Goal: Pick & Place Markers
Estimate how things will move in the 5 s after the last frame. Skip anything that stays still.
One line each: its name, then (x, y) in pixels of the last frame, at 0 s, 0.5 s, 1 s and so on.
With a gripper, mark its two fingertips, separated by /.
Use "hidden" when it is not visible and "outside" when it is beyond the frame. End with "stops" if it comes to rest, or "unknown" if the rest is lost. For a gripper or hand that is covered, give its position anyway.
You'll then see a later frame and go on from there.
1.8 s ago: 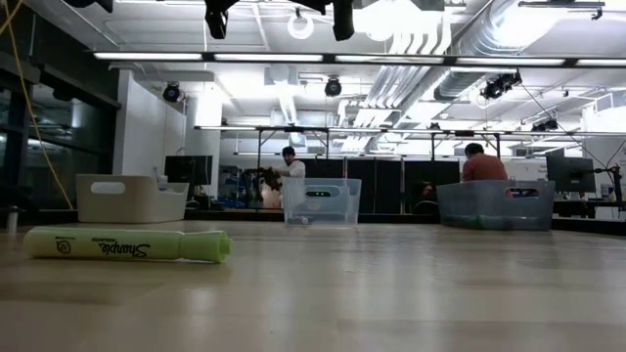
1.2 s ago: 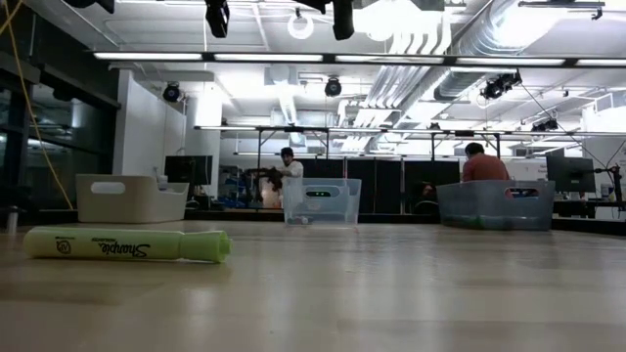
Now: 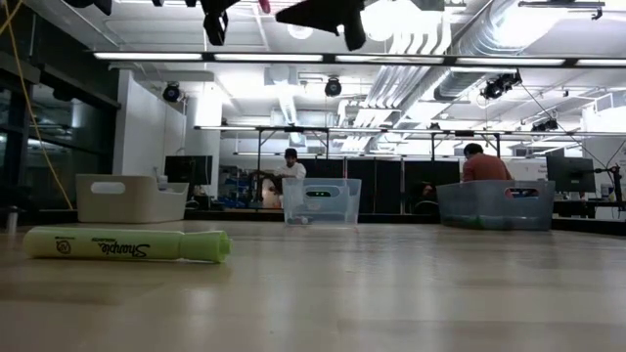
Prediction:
pink marker: (263, 2) (248, 10) (210, 31) (177, 66) (160, 114) (148, 158) hidden hidden hidden hidden hidden
robot's left gripper: outside outside (217, 22)/(220, 19) (182, 57)/(186, 55) (161, 109)/(165, 109) (154, 154)/(158, 154) (148, 180)/(153, 181) (144, 193)/(150, 195) (144, 195)/(150, 196) (143, 195)/(151, 196) (145, 184)/(158, 186)
robot's right gripper: outside/(275, 12) (323, 13)/(335, 32) (353, 55)/(365, 67) (381, 88)/(393, 95) (386, 97)/(398, 102) (390, 103)/(401, 107) (391, 108)/(400, 110) stops

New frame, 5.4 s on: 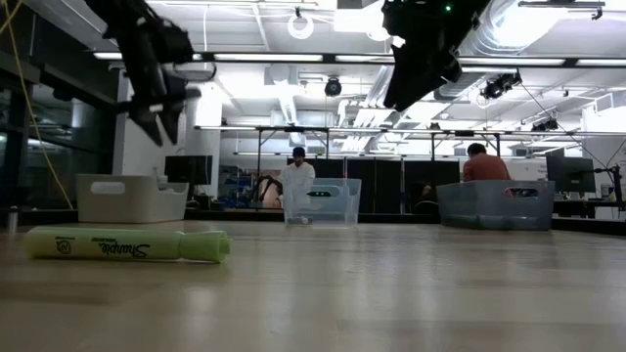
robot's left gripper: (160, 144)/(172, 142) (206, 98)/(210, 90) (213, 76)/(212, 63) (196, 63)/(189, 48) (176, 87)/(159, 72) (154, 128)/(133, 118) (103, 165)/(71, 155) (113, 170)/(80, 161) (105, 198)/(68, 196) (87, 252)/(44, 260) (91, 270)/(64, 279)
robot's right gripper: (388, 107)/(397, 111) (386, 106)/(395, 110) (385, 104)/(394, 111) (386, 103)/(394, 111) (387, 102)/(394, 111) (434, 112)/(431, 120) (471, 87)/(457, 97) (497, 64)/(479, 77) (506, 55)/(487, 69) (504, 55)/(486, 69) (501, 55)/(484, 68)

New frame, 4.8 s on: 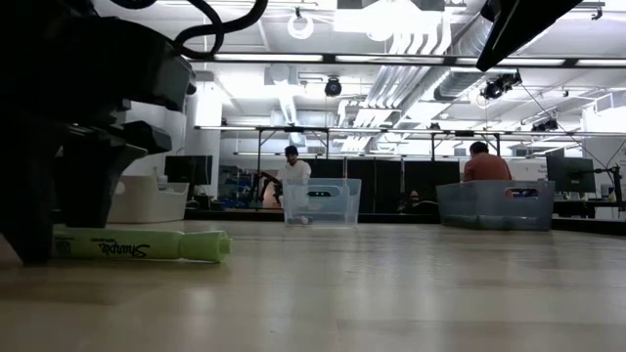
yellow Sharpie highlighter: (127, 244) (126, 245) (162, 212) (255, 99) hidden hidden hidden hidden hidden hidden hidden
robot's left gripper: (94, 267)/(55, 280) (83, 273)/(66, 278) (111, 237)/(100, 240) (206, 129)/(205, 127) (309, 13)/(311, 4) outside outside outside outside outside outside
robot's right gripper: (501, 55)/(484, 68) (500, 55)/(483, 68) (501, 55)/(484, 68) (494, 43)/(477, 60) outside/(401, 5) outside outside outside outside outside outside

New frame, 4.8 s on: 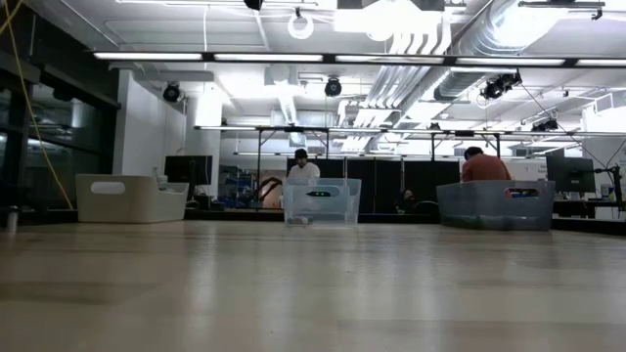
yellow Sharpie highlighter: hidden hidden (384, 50) (394, 84) (425, 127) (450, 140) (478, 145) (492, 147) hidden hidden hidden
robot's left gripper: outside outside outside (194, 1)/outside (182, 17)/outside (161, 23)/(162, 7) (148, 25)/(146, 7) (144, 42)/(141, 25) (146, 39)/(141, 20) stops
robot's right gripper: outside outside outside/(365, 7) (378, 74)/(382, 79) (410, 122)/(414, 124) (436, 137)/(442, 138) (467, 142)/(473, 142) (483, 145)/(489, 144) (479, 168)/(485, 167) (480, 192)/(487, 190) (484, 195)/(492, 193)

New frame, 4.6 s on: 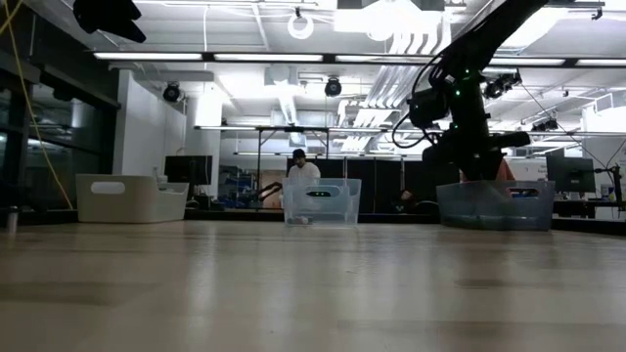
robot's left gripper: (144, 39)/(140, 19) (144, 39)/(140, 19) (144, 38)/(140, 18) (141, 35)/(136, 12) (122, 41)/(108, 9) (69, 76)/(35, 41) outside outside outside outside outside
robot's right gripper: (483, 193)/(490, 192) (483, 195)/(492, 193) (480, 186)/(489, 184) (447, 130)/(454, 131) (436, 88)/(442, 92) (439, 72)/(443, 78) (461, 40)/(462, 46) (459, 13)/(456, 25) (472, 32)/(467, 45) (490, 48)/(485, 60) (501, 82)/(496, 91)

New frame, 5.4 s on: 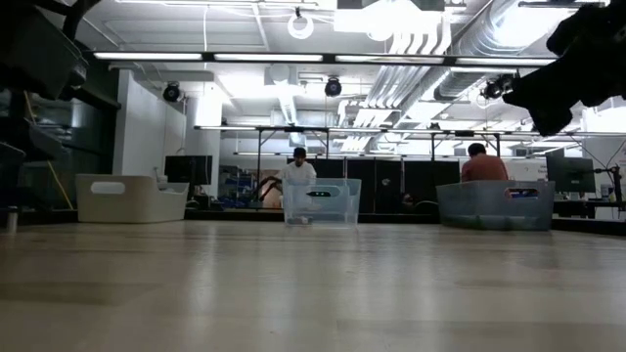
orange highlighter: hidden hidden hidden hidden hidden hidden (2, 257) (109, 172) (227, 7) hidden hidden
robot's left gripper: outside outside outside outside outside outside outside (95, 189)/(88, 190) (234, 15)/(236, 11) outside outside
robot's right gripper: (511, 87)/(504, 96) (524, 86)/(516, 98) stops

